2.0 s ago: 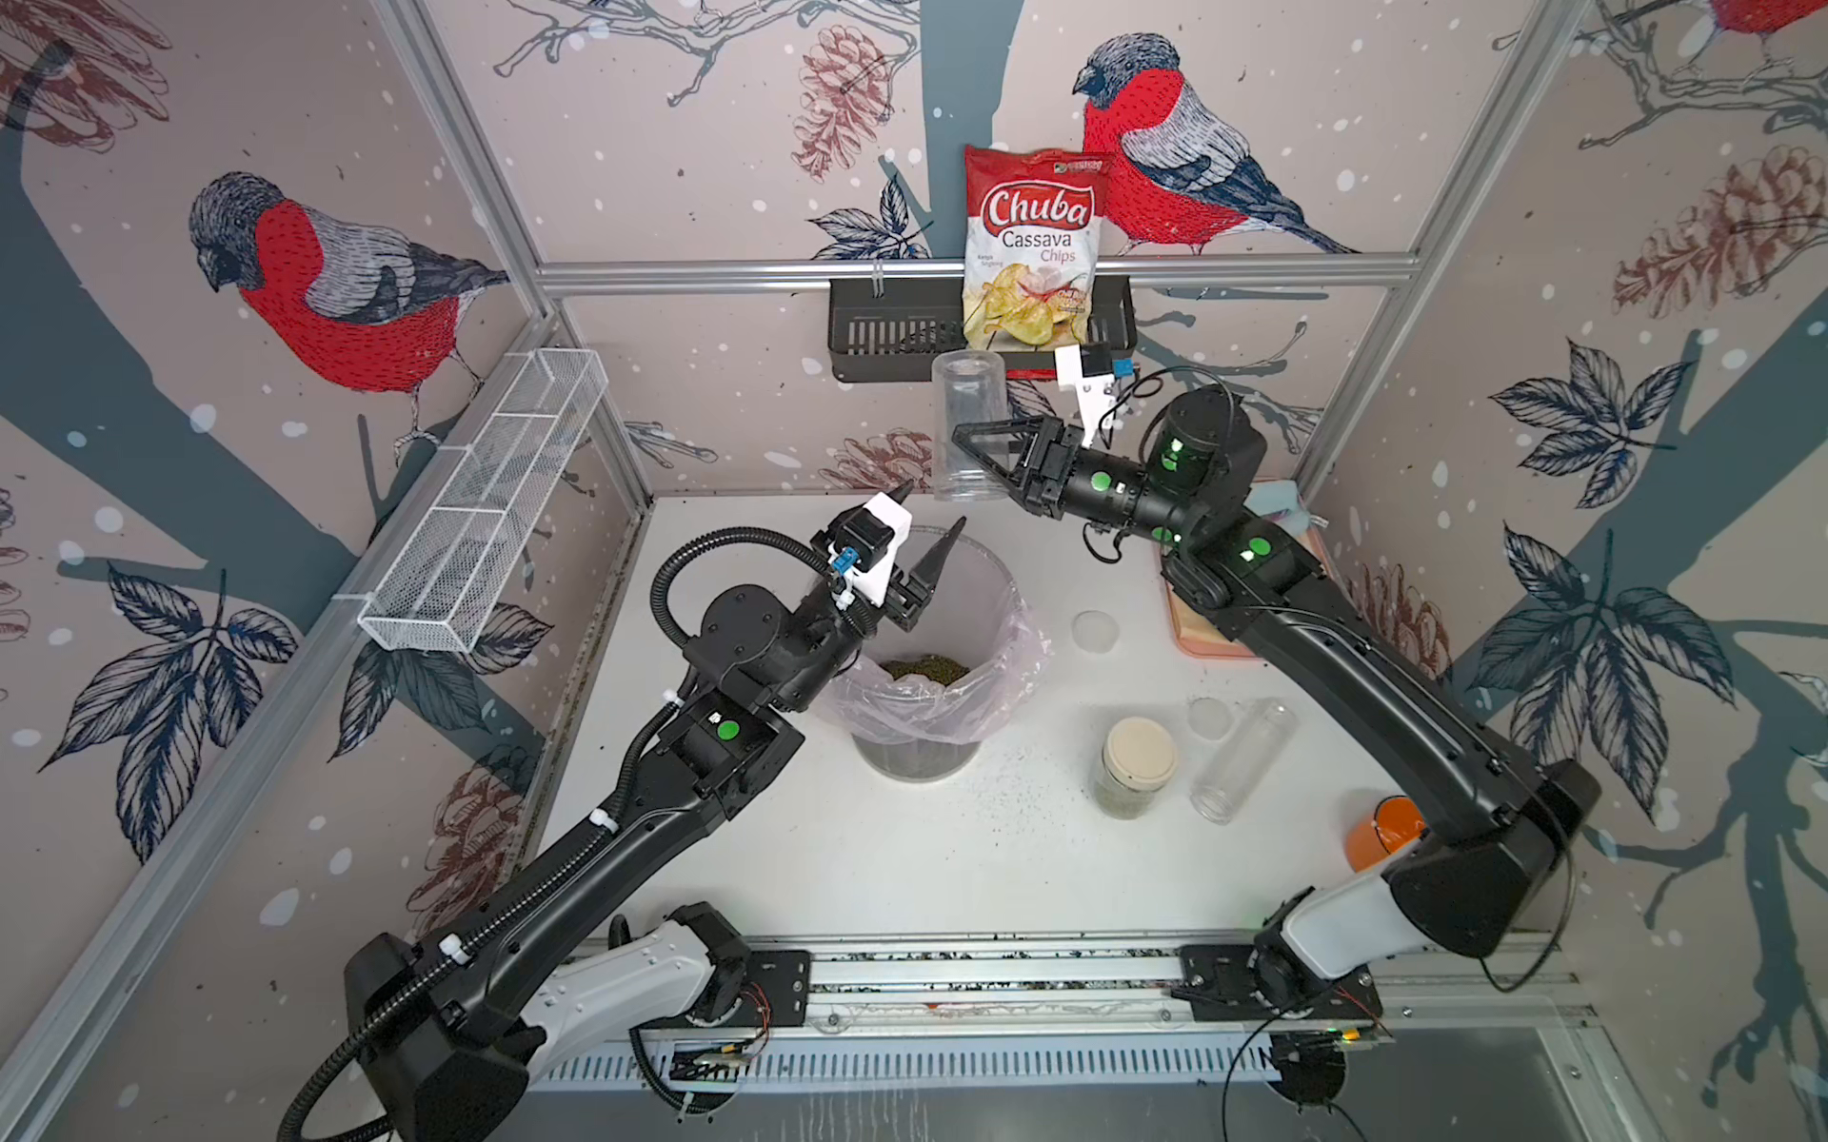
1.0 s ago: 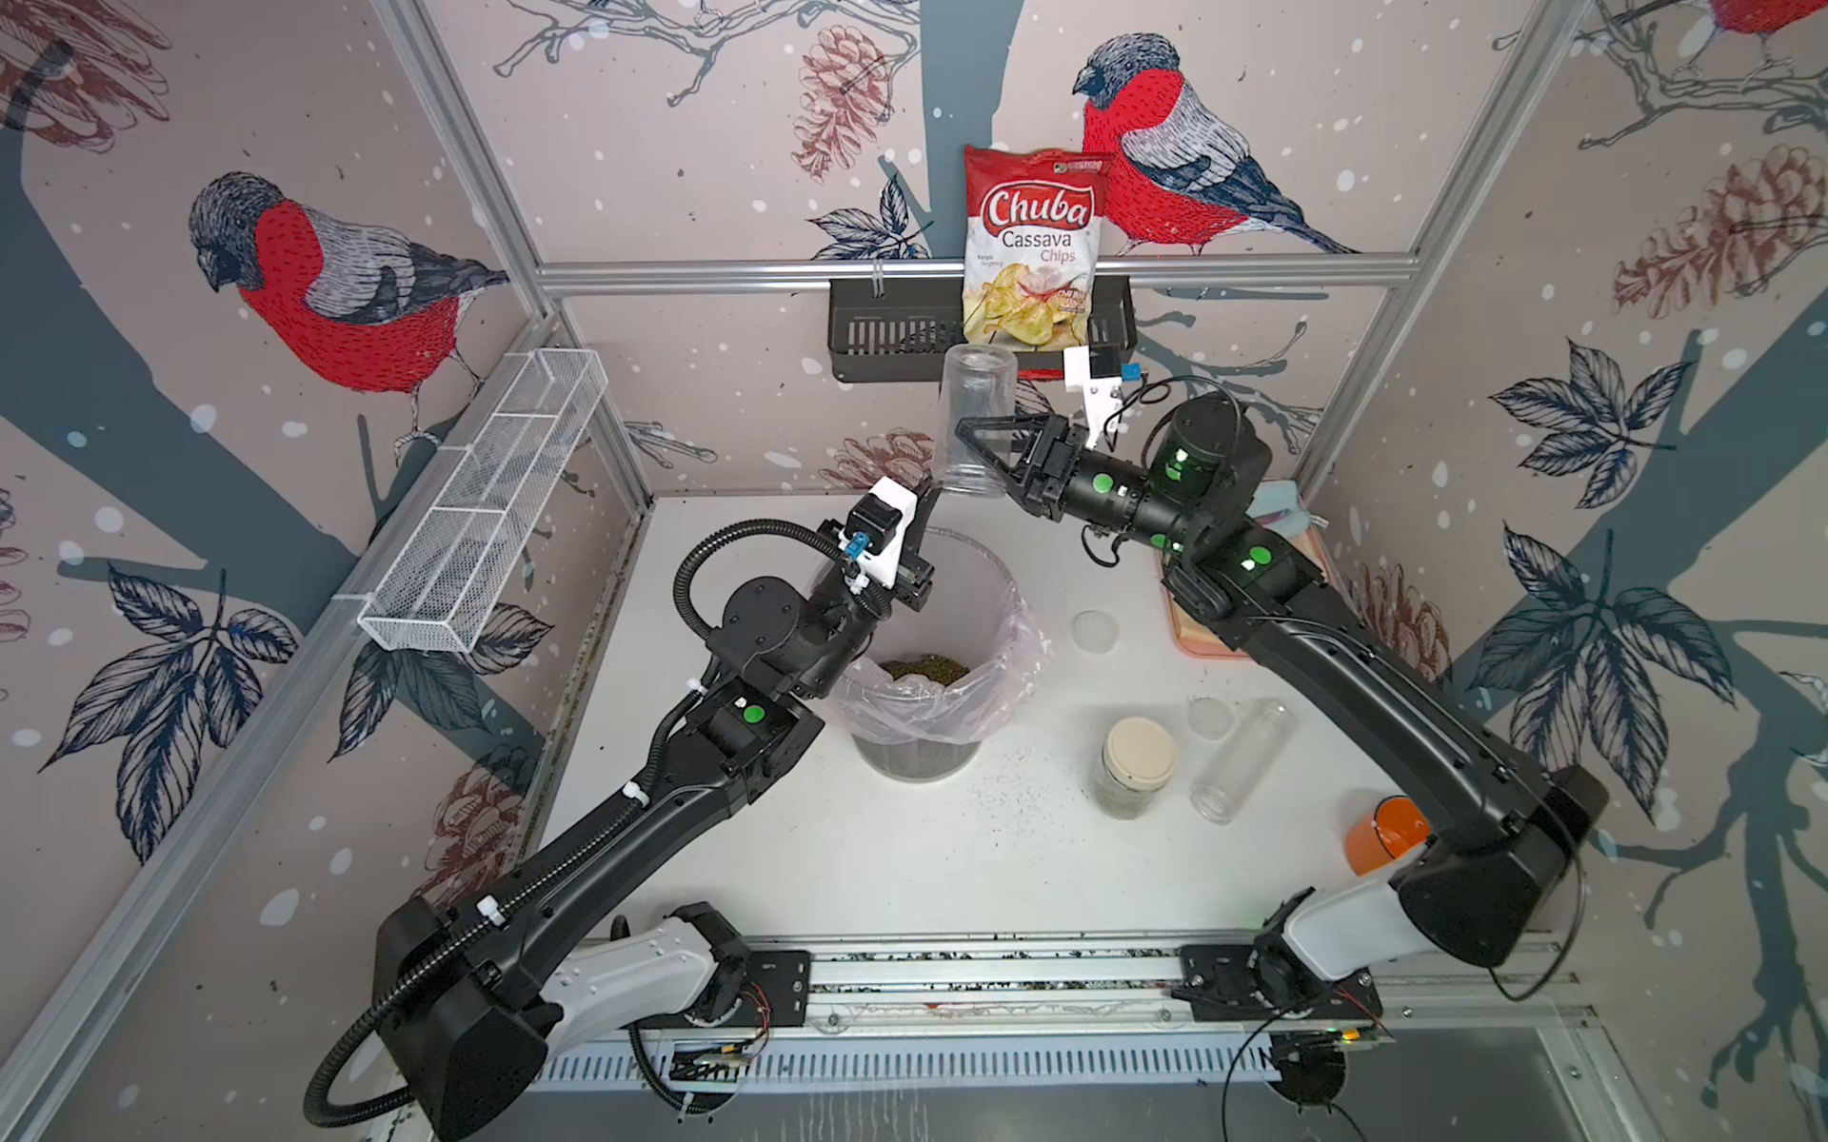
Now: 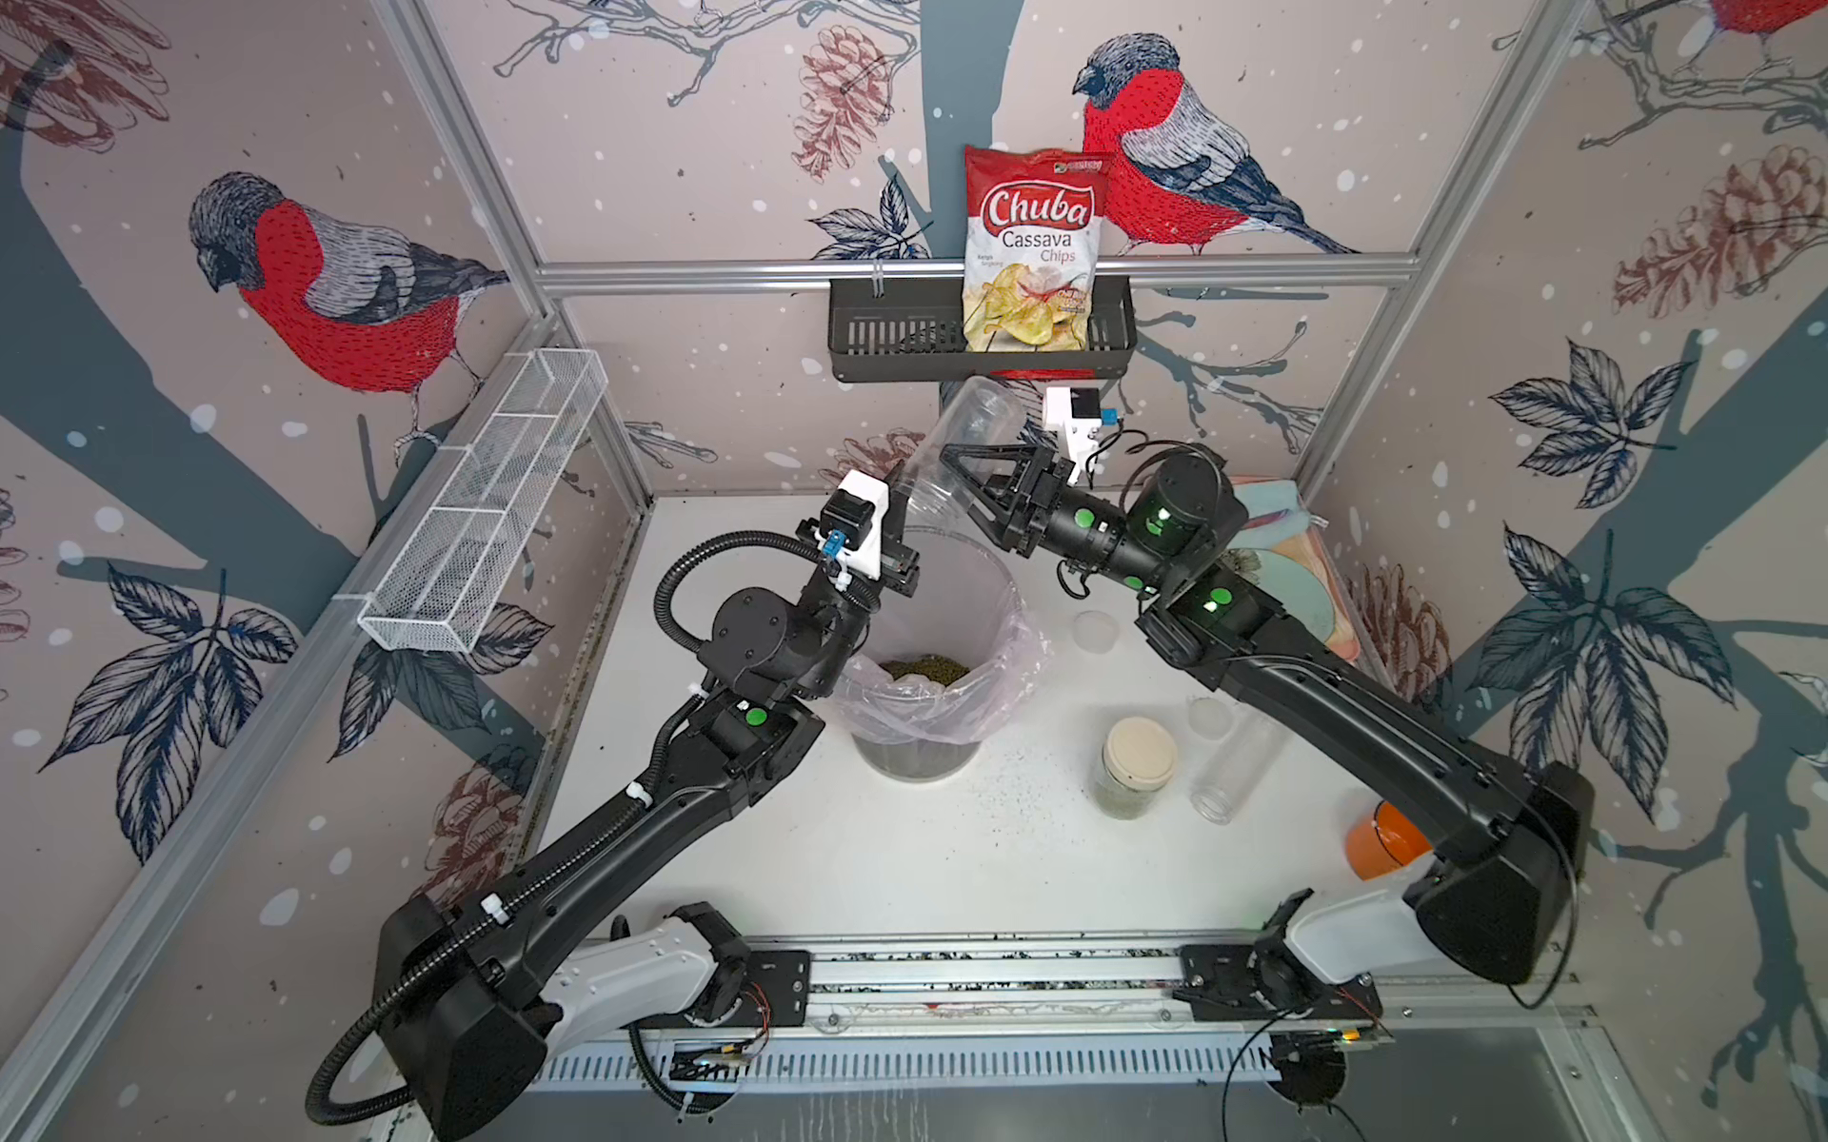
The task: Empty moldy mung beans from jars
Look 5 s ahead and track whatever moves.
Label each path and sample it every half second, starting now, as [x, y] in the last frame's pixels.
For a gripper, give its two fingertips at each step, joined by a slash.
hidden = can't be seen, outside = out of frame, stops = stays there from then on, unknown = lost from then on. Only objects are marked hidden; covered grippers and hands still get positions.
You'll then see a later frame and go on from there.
empty clear jar: [960, 448] [960, 448] [965, 428] [788, 379] [725, 470] [743, 594] [741, 655] [740, 679] stops
robot's left gripper: [908, 465]/[913, 468] [904, 463]/[908, 465] [902, 438]/[906, 440] [730, 319]/[735, 319] [684, 474]/[687, 474] [706, 591]/[709, 590] [701, 667]/[704, 667] [702, 686]/[705, 685] [672, 671]/[733, 661] [640, 626]/[720, 612] [595, 566]/[685, 537]
robot's right gripper: [944, 453]/[944, 475] [940, 445]/[938, 471] [955, 433]/[959, 465] [1046, 461]/[1078, 475] [1085, 504]/[1131, 519] [1102, 519]/[1143, 536] [1117, 522]/[1153, 540] [1121, 523]/[1155, 542] [1117, 522]/[1150, 541] [1121, 513]/[1153, 533] [1155, 478]/[1200, 513]

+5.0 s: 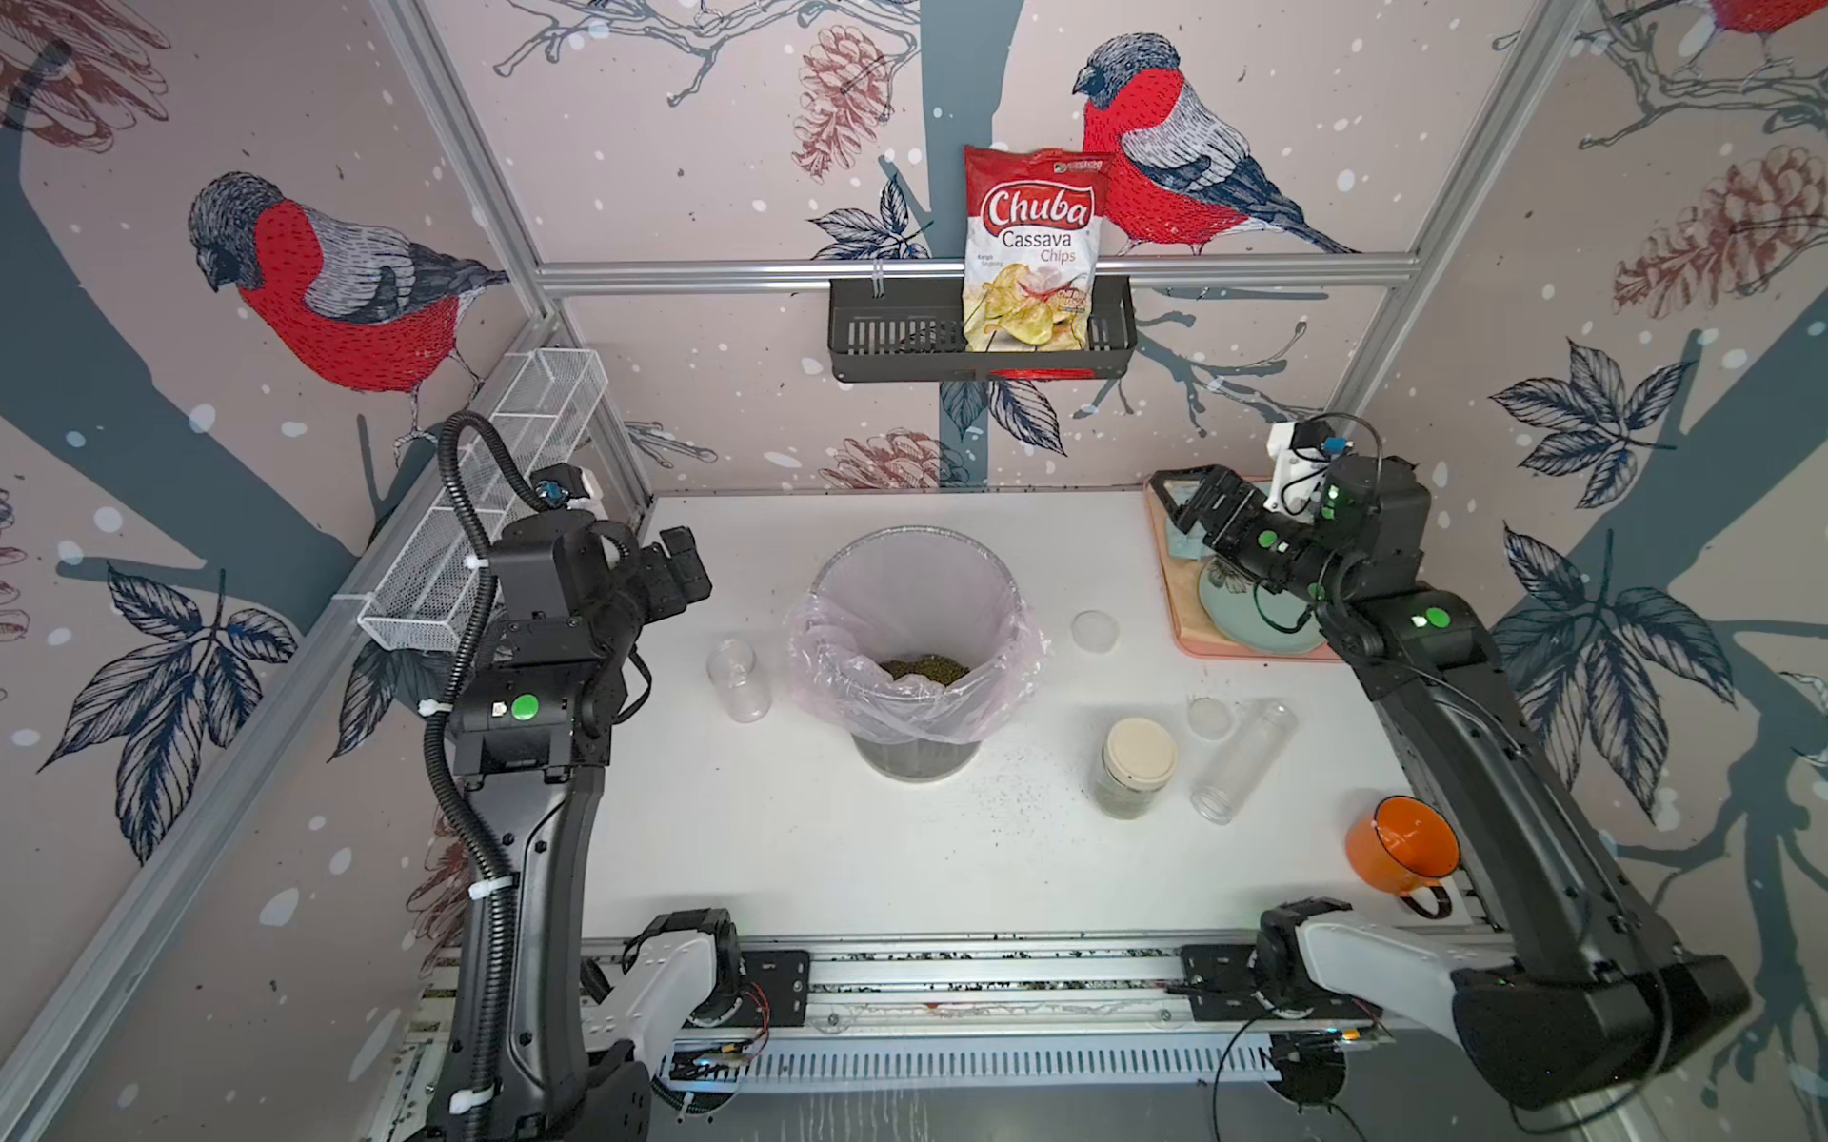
robot's left gripper: [595, 566]/[685, 537] [633, 507]/[706, 472] [661, 475]/[724, 449] [705, 483]/[789, 472] [730, 507]/[817, 516] [739, 524]/[824, 538] [733, 524]/[819, 536] [729, 525]/[816, 535] [723, 526]/[810, 534] stops
robot's right gripper: [1155, 478]/[1200, 513] [1222, 470]/[1286, 502] [1225, 498]/[1300, 528] [1202, 549]/[1280, 578] [1212, 560]/[1296, 588] [1180, 566]/[1264, 587] [1110, 649]/[1192, 653] [1098, 691]/[1179, 692] [1094, 738]/[1175, 736] [1095, 755]/[1174, 751] [1095, 764]/[1174, 760]

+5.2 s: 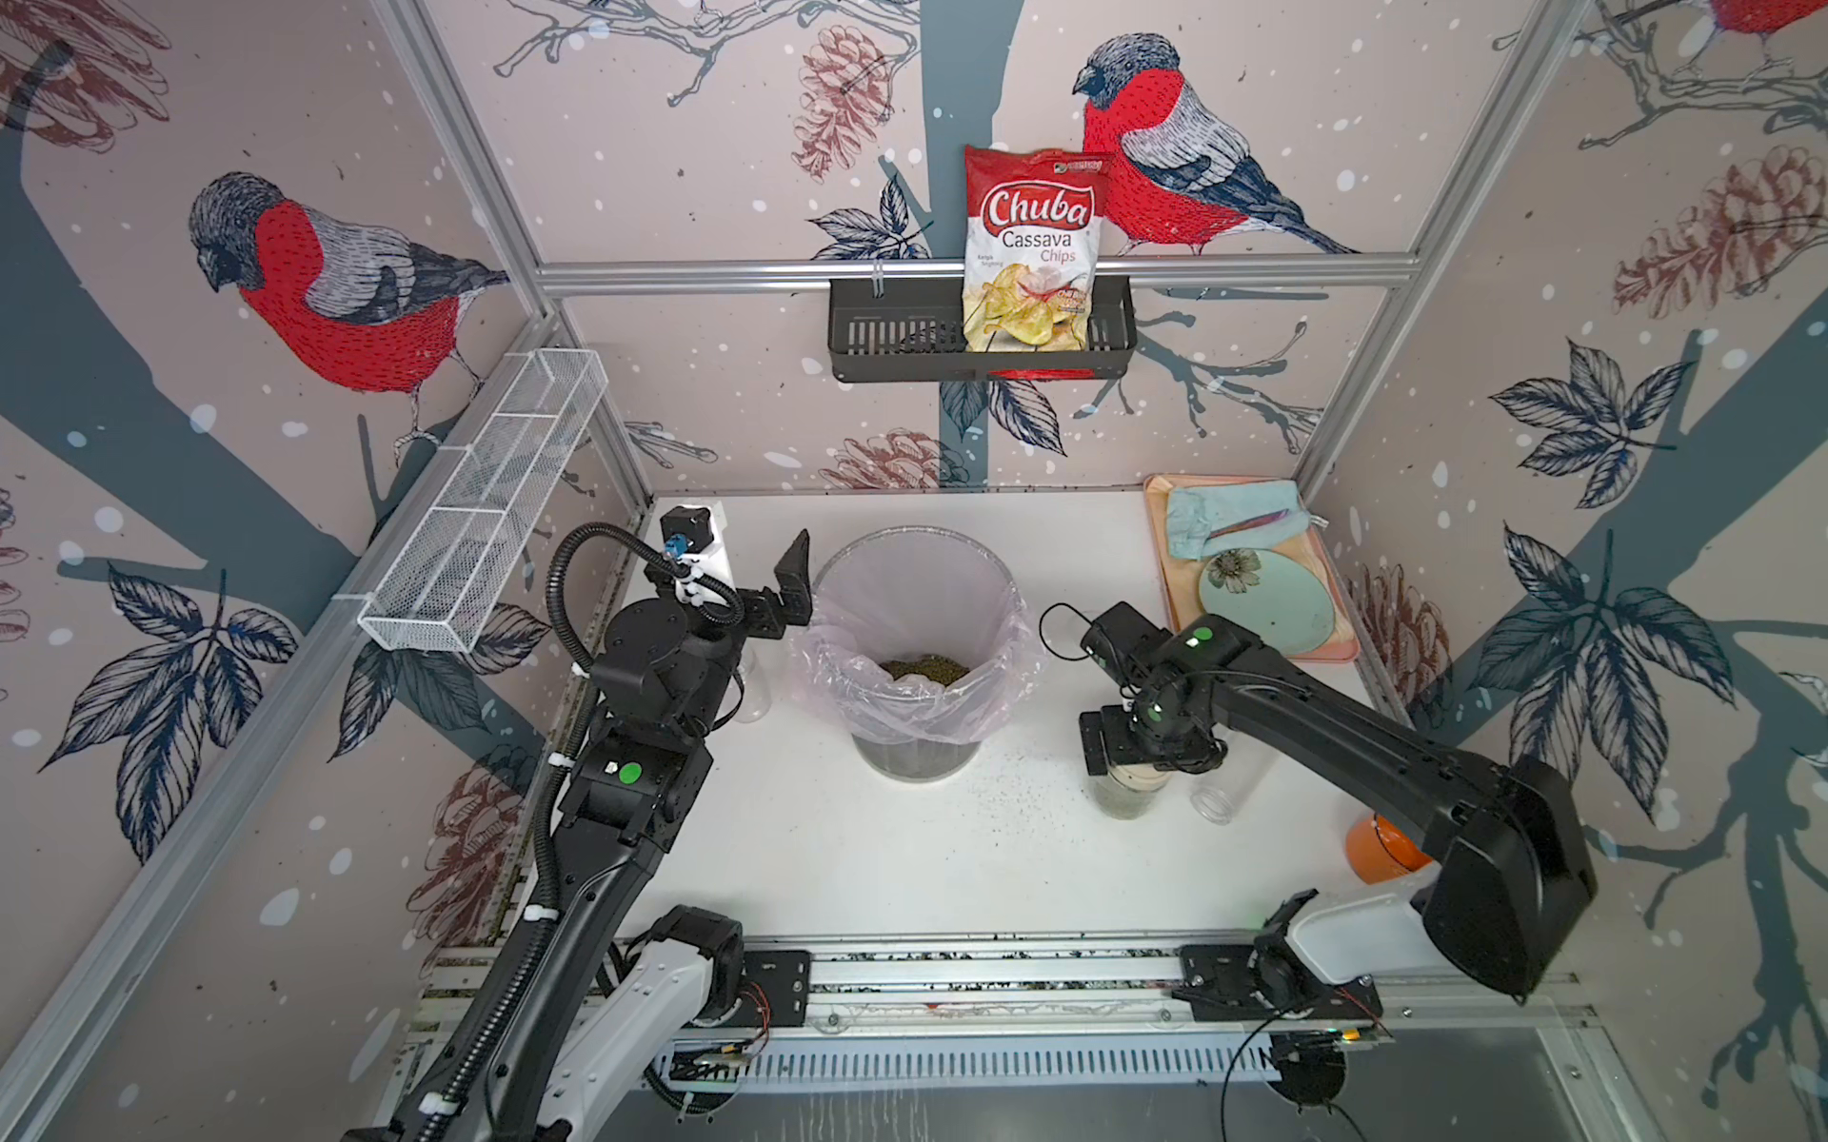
mung bean jar with cream lid: [1134, 765] [1133, 766] [1131, 768] [1128, 768] [1131, 768] [1130, 712] [1129, 656] [1122, 595] [1106, 539] [1066, 524] [1016, 543]
robot's left gripper: [712, 528]/[801, 534] [710, 529]/[799, 534] [706, 529]/[796, 533] [705, 529]/[795, 533] [704, 529]/[795, 533] [704, 529]/[794, 533] [702, 530]/[792, 532] [739, 524]/[825, 541] [804, 513]/[873, 561] [879, 532]/[926, 611] [883, 531]/[925, 620]
robot's right gripper: [1095, 767]/[1173, 763] [1095, 767]/[1162, 763] [1094, 768]/[1164, 765] [1095, 775]/[1168, 770] [1102, 776]/[1162, 772] [1097, 745]/[1161, 746] [1105, 659]/[1168, 667] [1108, 594]/[1169, 605] [1108, 533]/[1165, 547] [1079, 518]/[1131, 528] [1021, 549]/[1070, 548]

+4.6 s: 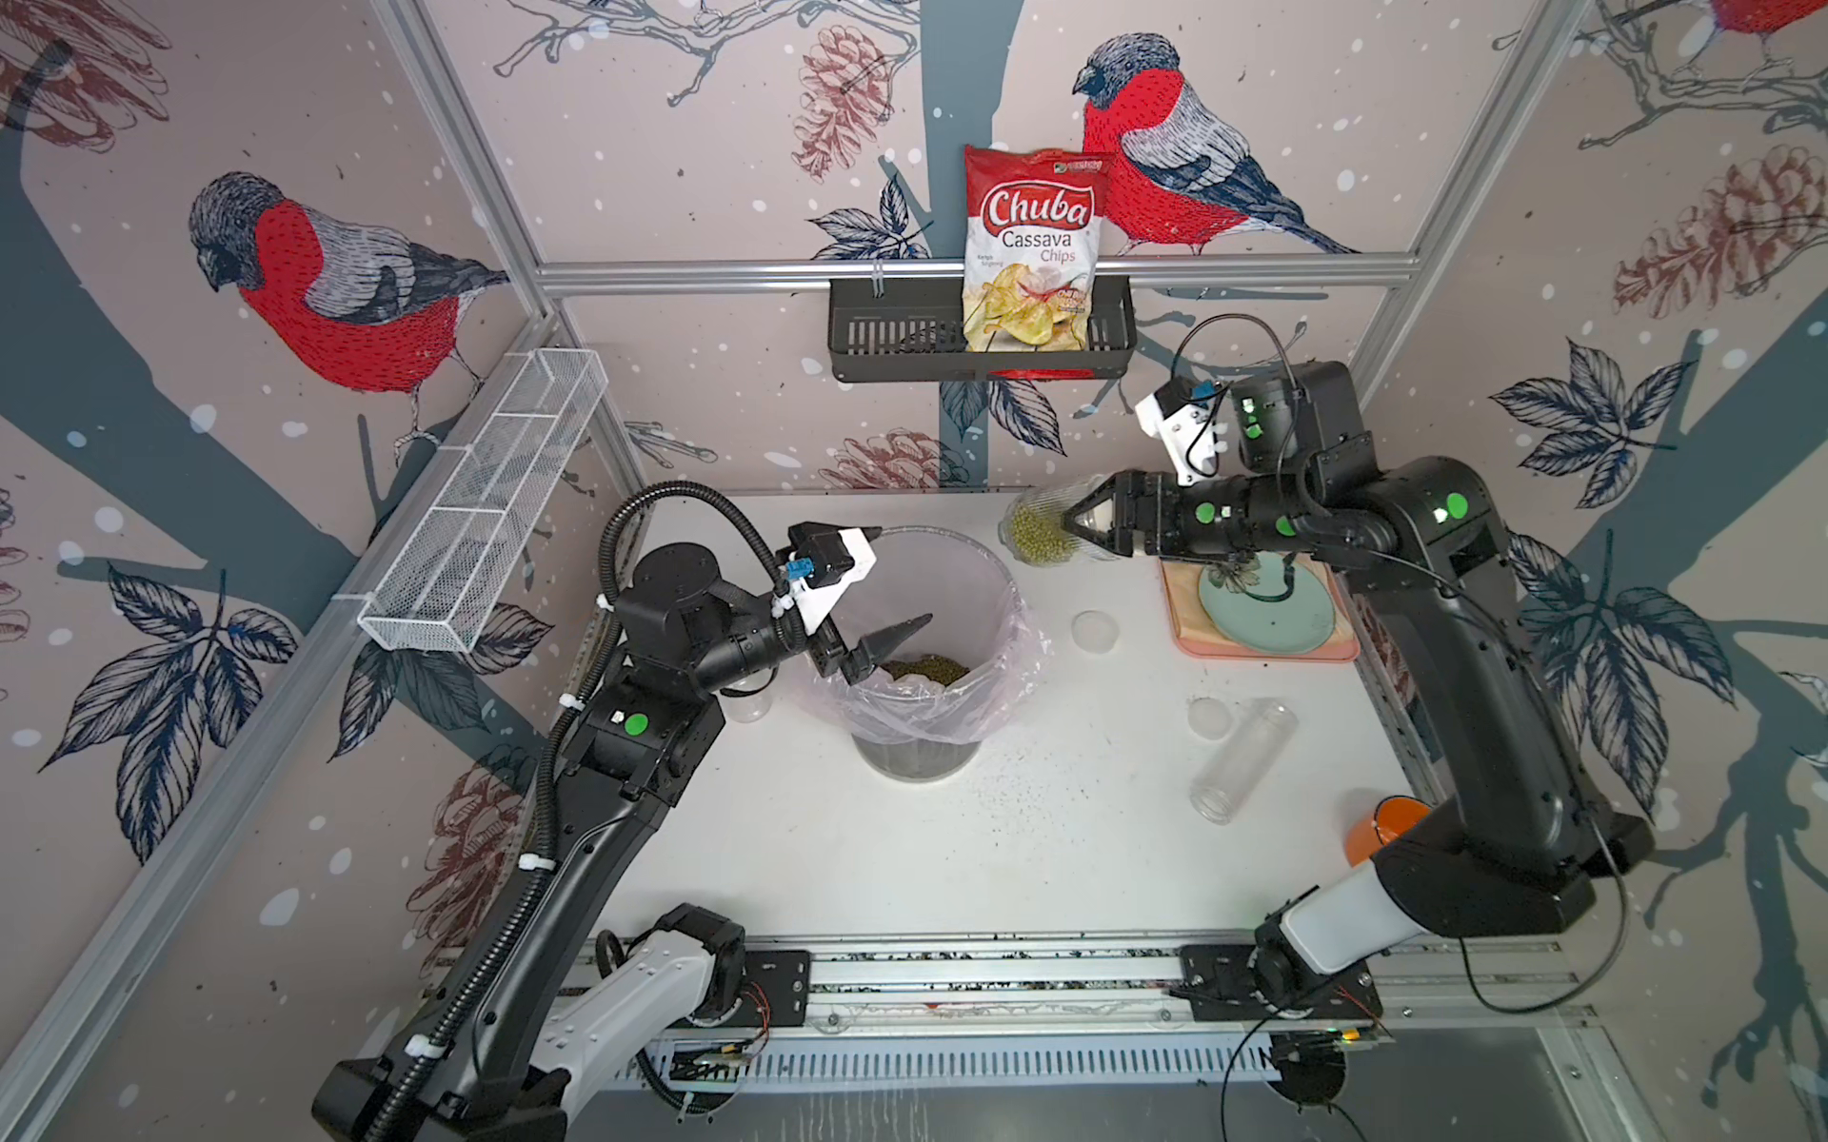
mung bean jar with cream lid: [1057, 522] [1005, 548] [980, 551] [960, 565] [948, 571] stops
robot's left gripper: [882, 532]/[926, 613] [885, 529]/[926, 619] [907, 527]/[947, 618] [925, 526]/[965, 616] [922, 518]/[965, 606] [930, 521]/[972, 605] stops
robot's right gripper: [1066, 520]/[1118, 528] [1017, 548]/[1065, 547] [985, 547]/[1034, 547] [965, 557]/[1015, 557] [953, 562]/[1004, 562] [949, 564]/[1000, 563] [950, 569]/[1001, 568] stops

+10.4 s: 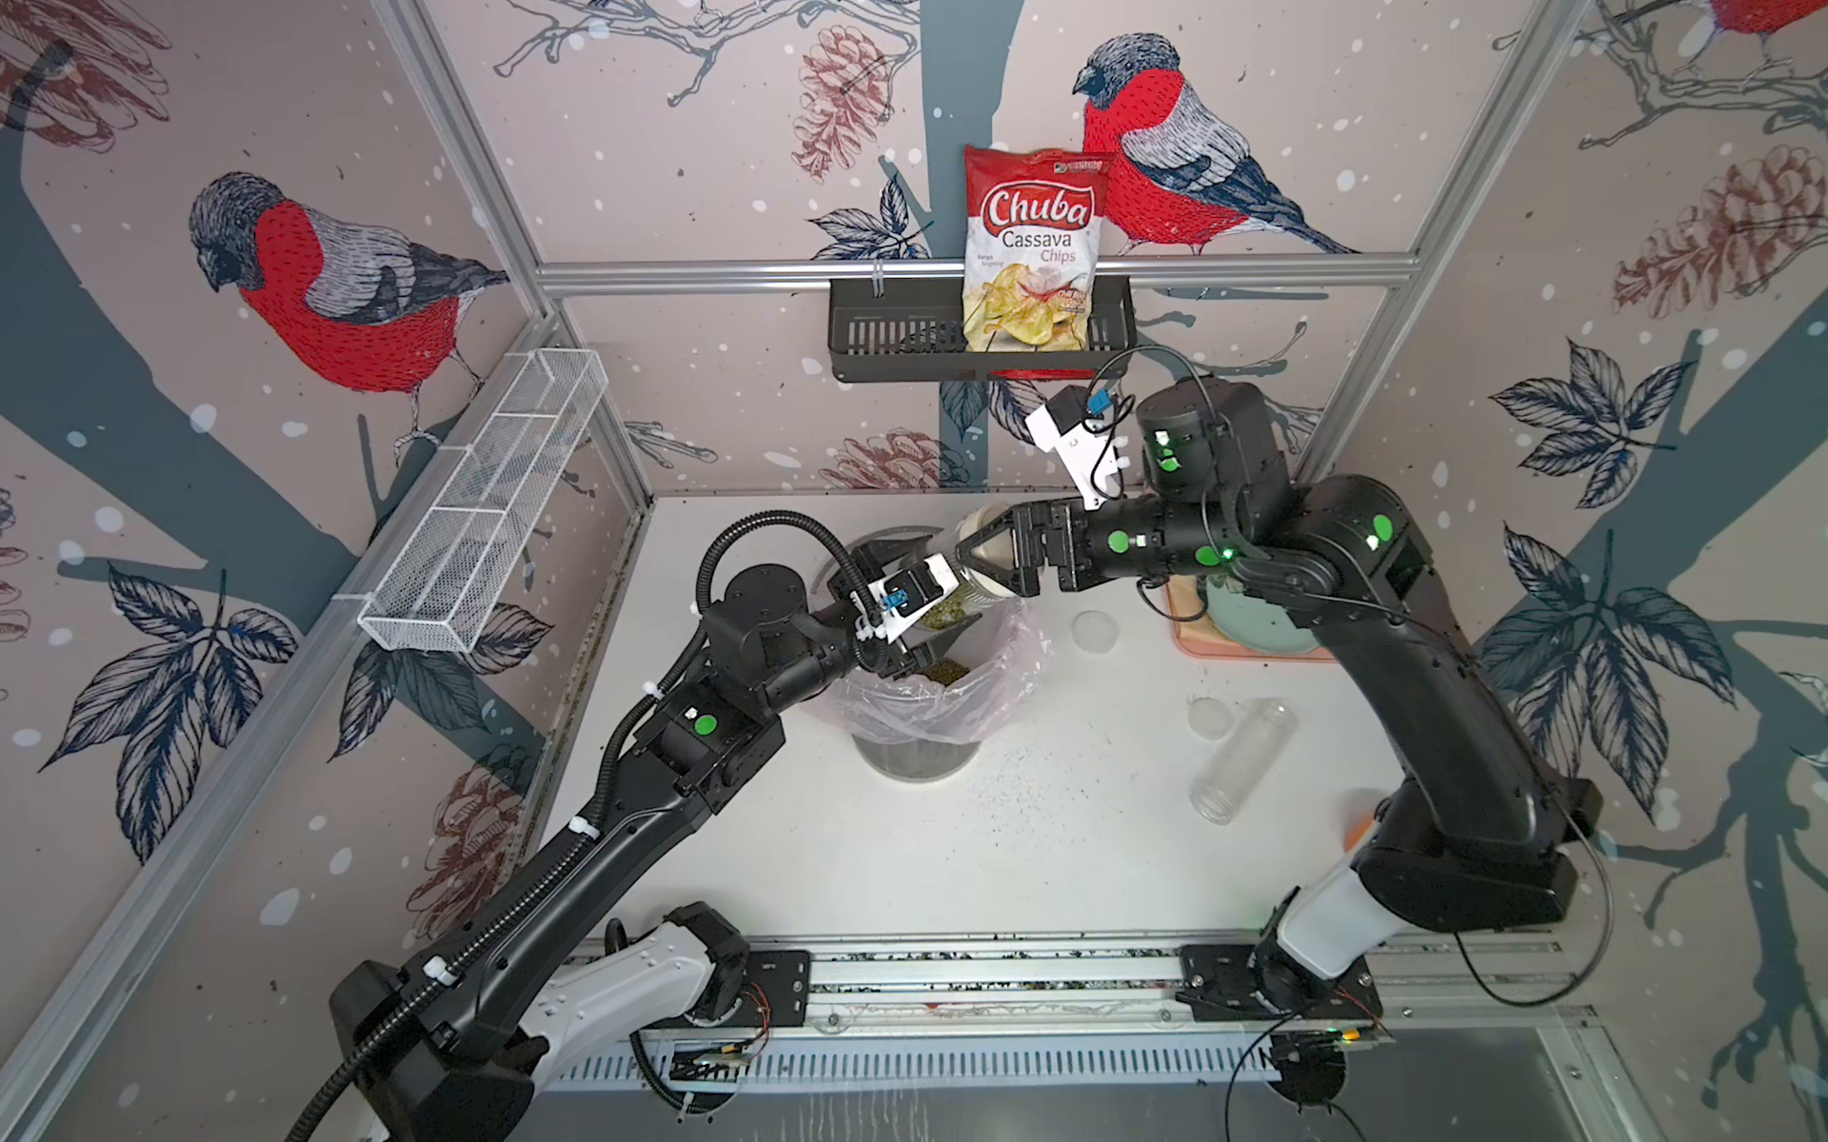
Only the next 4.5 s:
robot's right gripper: [961, 552]/[1022, 540] [965, 546]/[1027, 534] [961, 547]/[1022, 532] [963, 535]/[1027, 519] [962, 528]/[1028, 512] [969, 510]/[1035, 494] [979, 509]/[1045, 491] [969, 541]/[1032, 518] [956, 545]/[1021, 518] [953, 553]/[1014, 527]

